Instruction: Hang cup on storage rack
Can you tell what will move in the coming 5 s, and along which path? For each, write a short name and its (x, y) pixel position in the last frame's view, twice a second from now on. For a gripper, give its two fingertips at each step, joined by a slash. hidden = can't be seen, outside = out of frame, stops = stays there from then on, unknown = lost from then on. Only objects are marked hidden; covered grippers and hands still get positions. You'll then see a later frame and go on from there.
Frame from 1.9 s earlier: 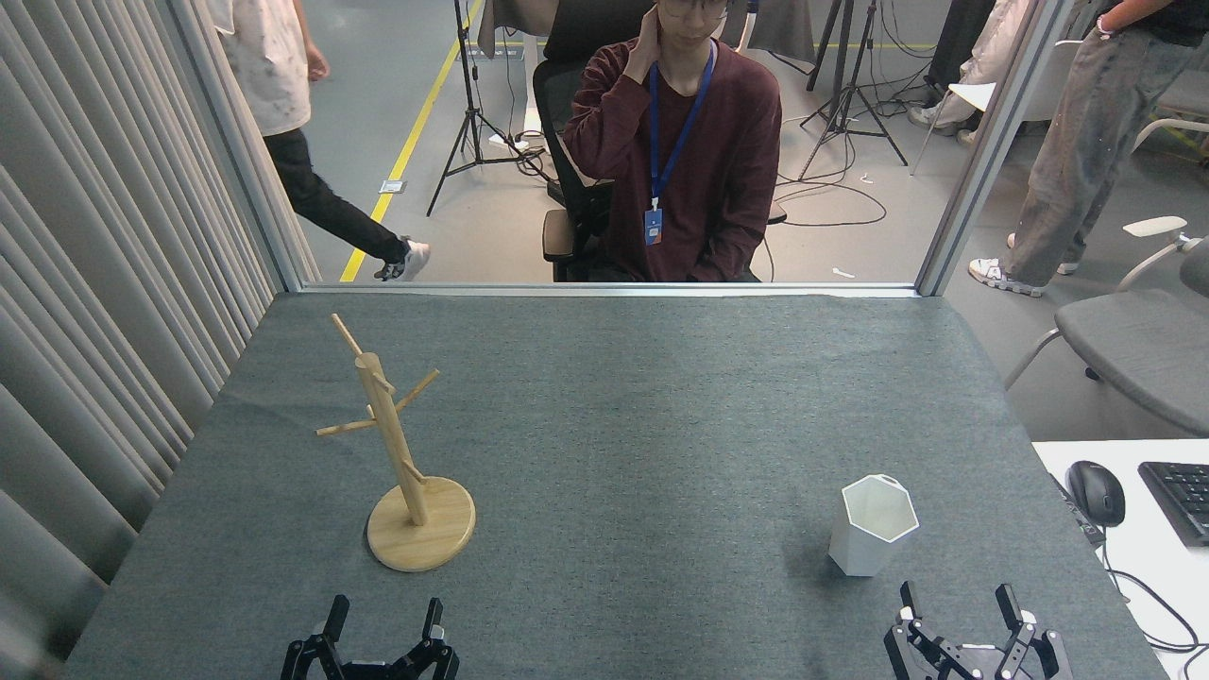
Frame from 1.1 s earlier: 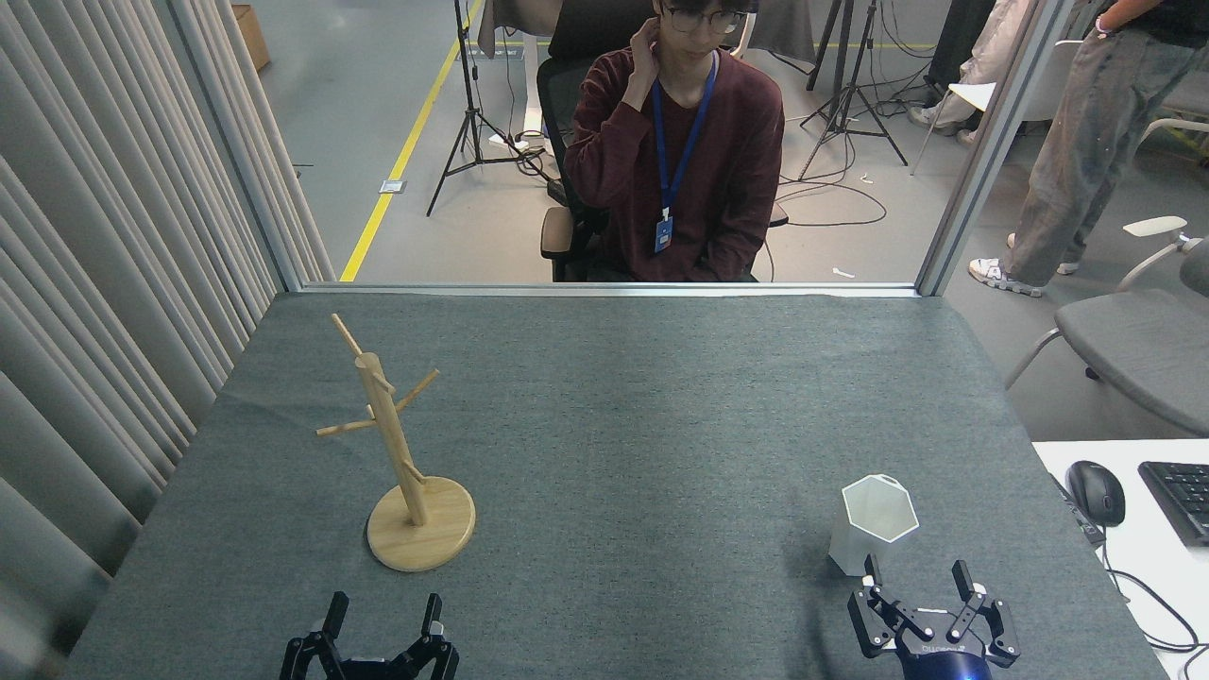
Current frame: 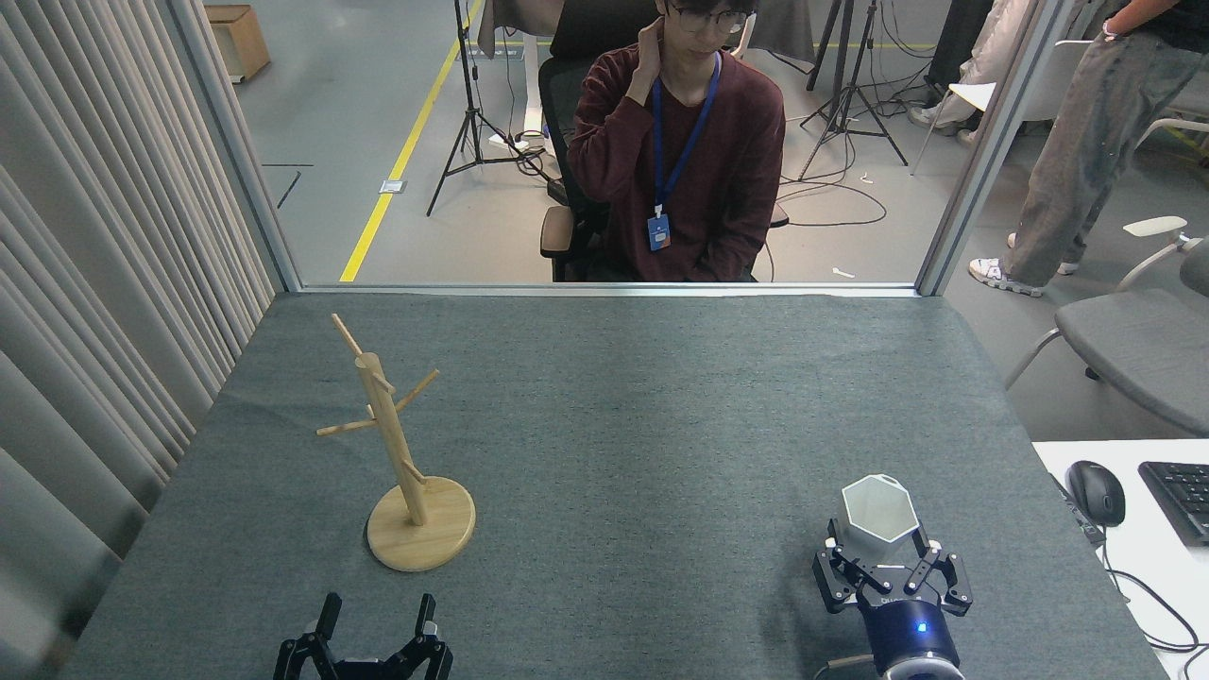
white hexagonal cup: (877, 523) (882, 483) (745, 477) (660, 520) (632, 546) (629, 546) (627, 543) (629, 530) (629, 517) (631, 517) (616, 525)
robot's left gripper: (339, 593)/(425, 592) (388, 568)/(470, 574) (577, 592)/(650, 630) (593, 551)/(666, 589) (591, 542)/(665, 579) (588, 529)/(663, 566) (576, 524)/(652, 558) (570, 525)/(646, 558) (561, 533)/(638, 564) stops
robot's right gripper: (905, 520)/(835, 522) (895, 482)/(849, 484) (757, 444)/(707, 457) (673, 510)/(623, 531) (646, 544)/(596, 567) (638, 550)/(586, 573) (638, 549)/(586, 572) (646, 524)/(595, 544) (643, 511)/(592, 531) (645, 517)/(594, 534) (622, 523)/(570, 541)

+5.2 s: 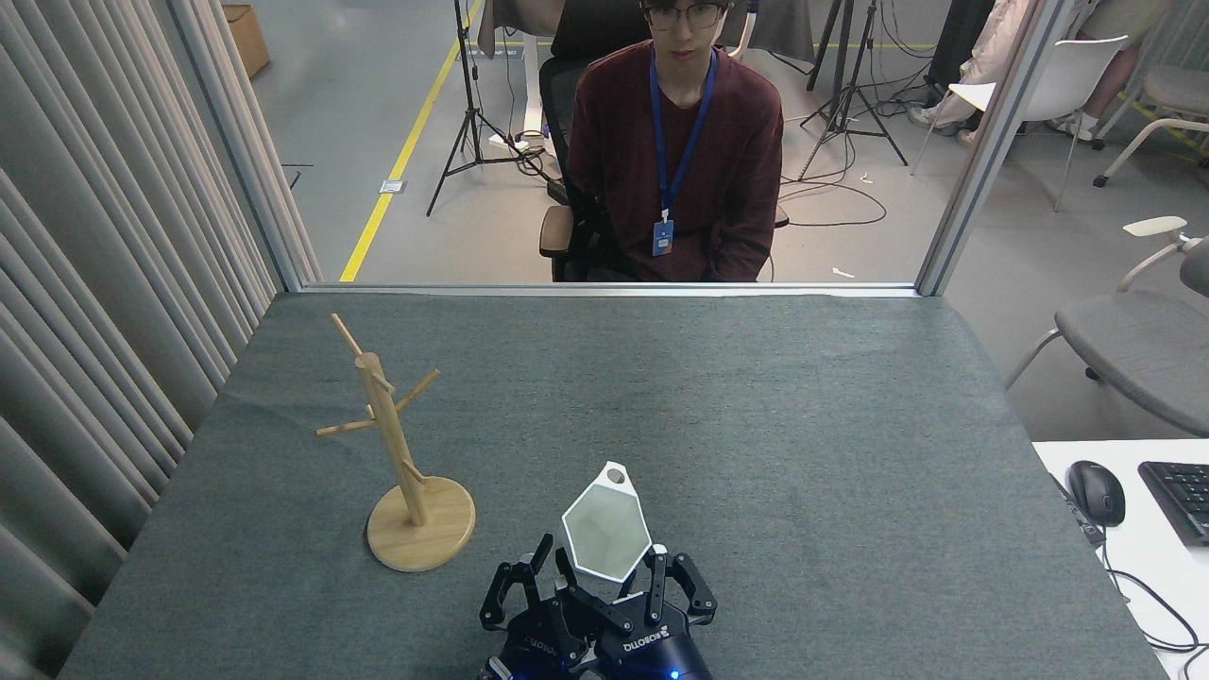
white hexagonal cup: (606, 529) (597, 537) (592, 543) (591, 541) (588, 539) (575, 538) (463, 503) (335, 506) (296, 468) (321, 462) (335, 476)
robot's left gripper: (555, 535)/(632, 563) (553, 534)/(630, 562) (572, 527)/(615, 542) (575, 522)/(616, 537) (575, 525)/(615, 540) (565, 526)/(605, 539) (454, 491)/(497, 496) (312, 498)/(357, 497) (274, 457)/(319, 455) (286, 452)/(333, 453) (294, 464)/(384, 470)
robot's right gripper: (619, 528)/(568, 546) (605, 540)/(555, 558) (605, 548)/(555, 565) (632, 547)/(549, 574) (622, 499)/(536, 533) (801, 382)/(716, 385) (844, 520)/(763, 540) (865, 533)/(784, 550) (871, 549)/(790, 561) (887, 569)/(805, 576) (889, 570)/(807, 577)

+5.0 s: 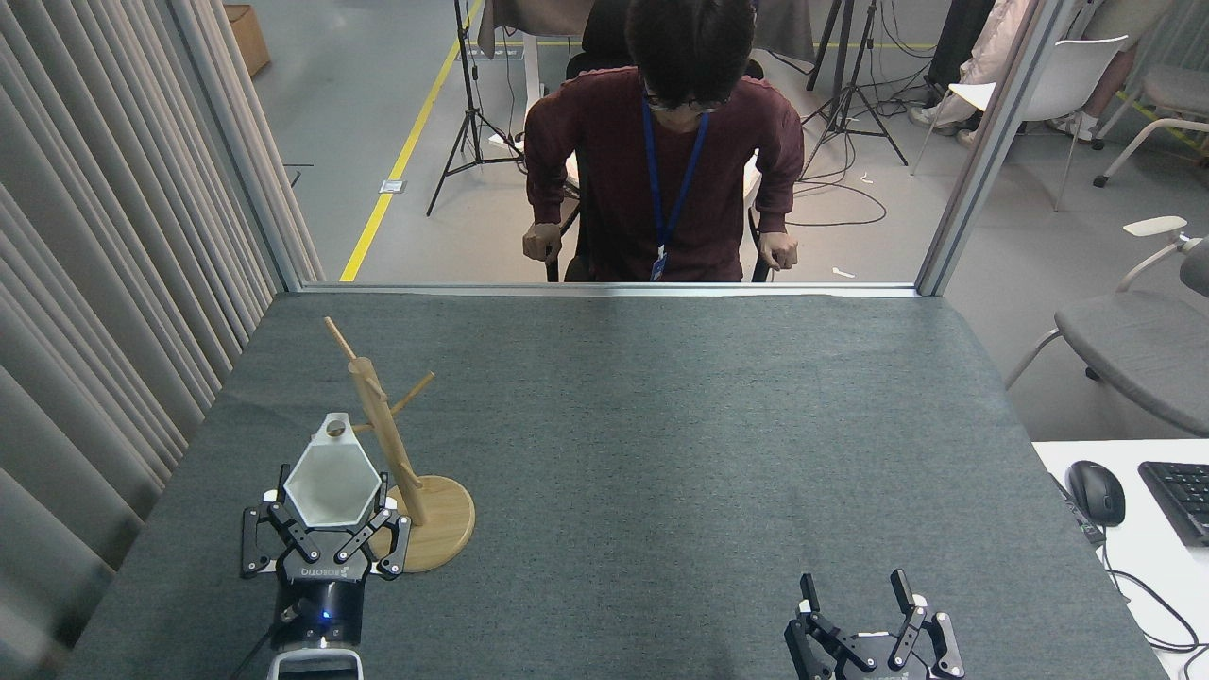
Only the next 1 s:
white hexagonal cup: (332, 476) (356, 472) (365, 470)
robot's left gripper: (290, 463)/(380, 469) (323, 535)/(410, 540) (295, 581)/(386, 574)
robot's right gripper: (889, 570)/(807, 577) (893, 570)/(811, 574) (904, 590)/(819, 596)

